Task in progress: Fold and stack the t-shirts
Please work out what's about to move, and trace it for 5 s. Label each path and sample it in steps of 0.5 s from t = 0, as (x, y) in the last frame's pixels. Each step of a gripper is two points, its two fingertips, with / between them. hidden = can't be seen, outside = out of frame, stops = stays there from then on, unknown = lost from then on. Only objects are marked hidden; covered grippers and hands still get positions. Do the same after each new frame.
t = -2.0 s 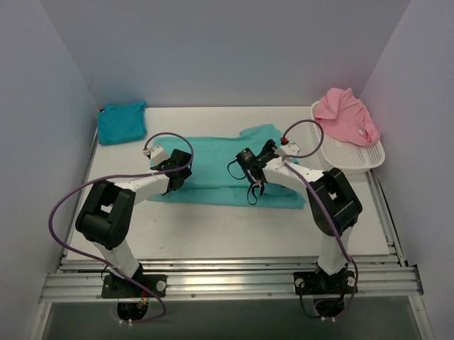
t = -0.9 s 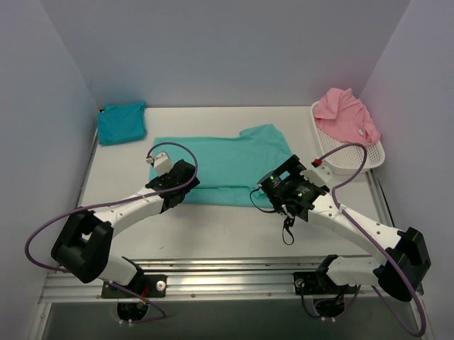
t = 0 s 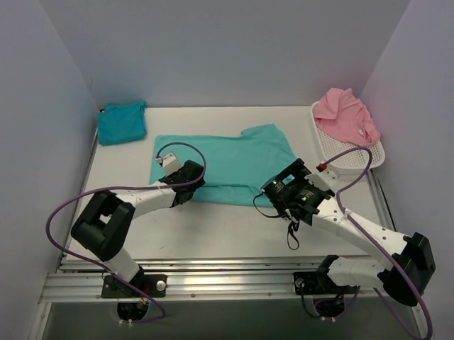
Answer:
robot's left gripper: (178, 192)/(196, 180) (177, 182)/(195, 169) (180, 191)/(198, 179) (181, 186)/(198, 174) (181, 184)/(199, 172) (184, 179)/(200, 167) (185, 175)/(202, 163) (187, 170)/(203, 158) (190, 155)/(206, 143) (185, 127)/(202, 115) (166, 147)/(184, 135)
robot's right gripper: (293, 170)/(314, 190) (281, 173)/(302, 190) (281, 173)/(302, 190) (283, 174)/(304, 192) (283, 174)/(304, 191) (283, 173)/(304, 191) (282, 175)/(303, 192) (281, 175)/(303, 192) (281, 175)/(303, 192) (283, 174)/(305, 191) (270, 180)/(291, 192)

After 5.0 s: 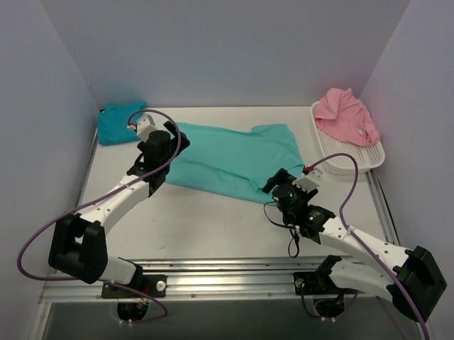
robot's left gripper: (166, 147)/(184, 135) (162, 152)/(180, 139) (163, 155)/(181, 142) (163, 155)/(181, 143) (164, 156)/(181, 144) (164, 156)/(182, 144) (165, 157)/(182, 145) (165, 158)/(183, 146) (165, 159)/(183, 147) (164, 159)/(182, 147) (164, 129)/(182, 119)
robot's right gripper: (270, 180)/(291, 192) (275, 188)/(293, 202) (274, 186)/(290, 199) (273, 183)/(288, 194) (277, 178)/(292, 190) (274, 180)/(288, 190) (276, 179)/(280, 182) (275, 172)/(276, 173) (269, 156)/(271, 158) (275, 138)/(293, 153) (274, 106)/(293, 120)

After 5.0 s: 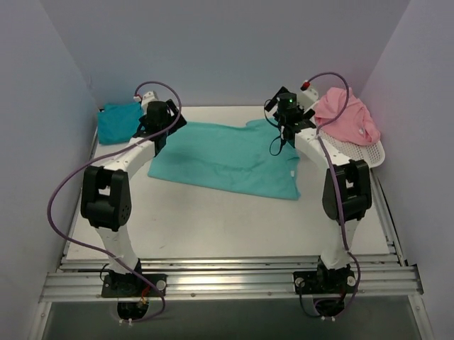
robot's left gripper: (164, 129)/(182, 119) (165, 128)/(180, 118) (167, 130)/(182, 120) (166, 129)/(181, 120) (161, 132)/(176, 122) (151, 131)/(164, 119) (162, 127)/(174, 115) (171, 126)/(175, 122) (172, 125)/(172, 125) (169, 128)/(169, 128) (165, 131)/(165, 131)
robot's right gripper: (274, 106)/(293, 120) (277, 119)/(295, 130) (274, 111)/(291, 123) (270, 116)/(282, 125) (270, 124)/(272, 125) (274, 125)/(275, 126) (274, 126)/(275, 127) (274, 126)/(275, 127) (275, 126)/(276, 127) (280, 123)/(281, 124) (278, 129)/(279, 129)

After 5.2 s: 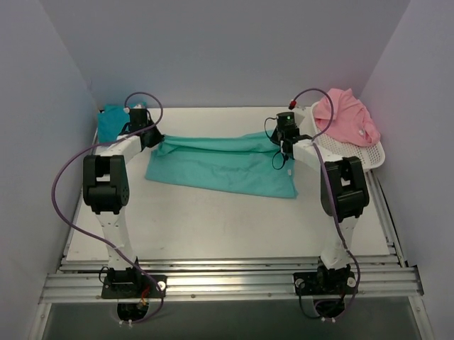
light turquoise t-shirt: (224, 164) (223, 169) (221, 173) (219, 176) (218, 179) (218, 179) (218, 179) (217, 181) stops
robot's left gripper: (162, 139)/(162, 139) (151, 149)/(164, 140) (143, 151)/(160, 140) (140, 152)/(156, 141) (139, 149)/(156, 138) (141, 147)/(158, 136) (141, 148)/(158, 137) (142, 148)/(160, 137) (142, 150)/(160, 139) (142, 148)/(159, 138) (165, 143)/(179, 135)
robot's right gripper: (276, 136)/(277, 137) (277, 157)/(279, 157) (269, 171)/(270, 171) (254, 197)/(278, 204) (260, 164)/(285, 175) (259, 168)/(283, 176) (266, 170)/(268, 170) (253, 175)/(255, 175) (243, 207)/(259, 209) (228, 226)/(255, 226) (232, 199)/(261, 204)

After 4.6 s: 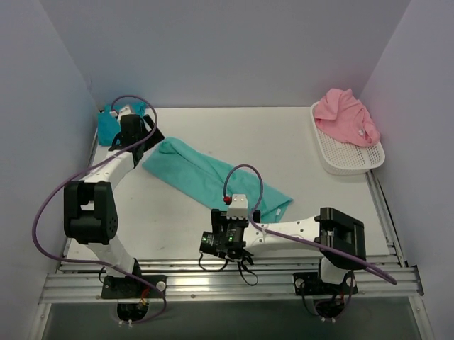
robot's left gripper: (144, 145)/(161, 134) (170, 146)/(183, 139) (180, 140)/(183, 138) (174, 145)/(188, 138) (171, 141)/(187, 133) (171, 147)/(186, 141) (175, 148)/(182, 145) (178, 149)/(178, 149) (172, 149)/(172, 149) (166, 159)/(166, 159) (159, 177)/(177, 168)
robot's right gripper: (224, 221)/(252, 221) (236, 195)/(265, 201) (247, 194)/(276, 200) (252, 194)/(281, 201) (255, 194)/(285, 201) (258, 193)/(288, 201) (259, 193)/(288, 201) (259, 194)/(288, 202) (257, 193)/(286, 201) (255, 198)/(284, 205) (243, 207)/(271, 212)

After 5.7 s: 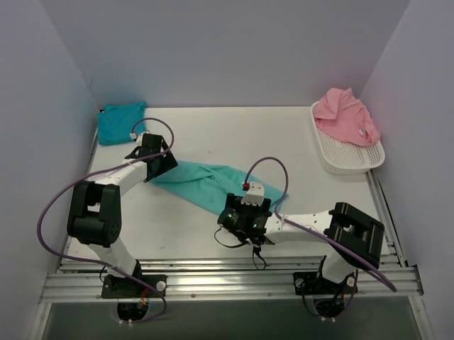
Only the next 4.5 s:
robot's left gripper: (153, 176)/(172, 166) (152, 176)/(170, 166) (142, 180)/(158, 168) (141, 180)/(156, 167) (139, 167)/(154, 154) (142, 168)/(157, 155) (147, 174)/(160, 163) (149, 176)/(159, 167) (153, 174)/(156, 171) (155, 172)/(155, 172)
robot's right gripper: (232, 206)/(256, 209) (243, 207)/(244, 207) (246, 209)/(248, 209) (250, 207)/(251, 207) (253, 205)/(255, 205) stops

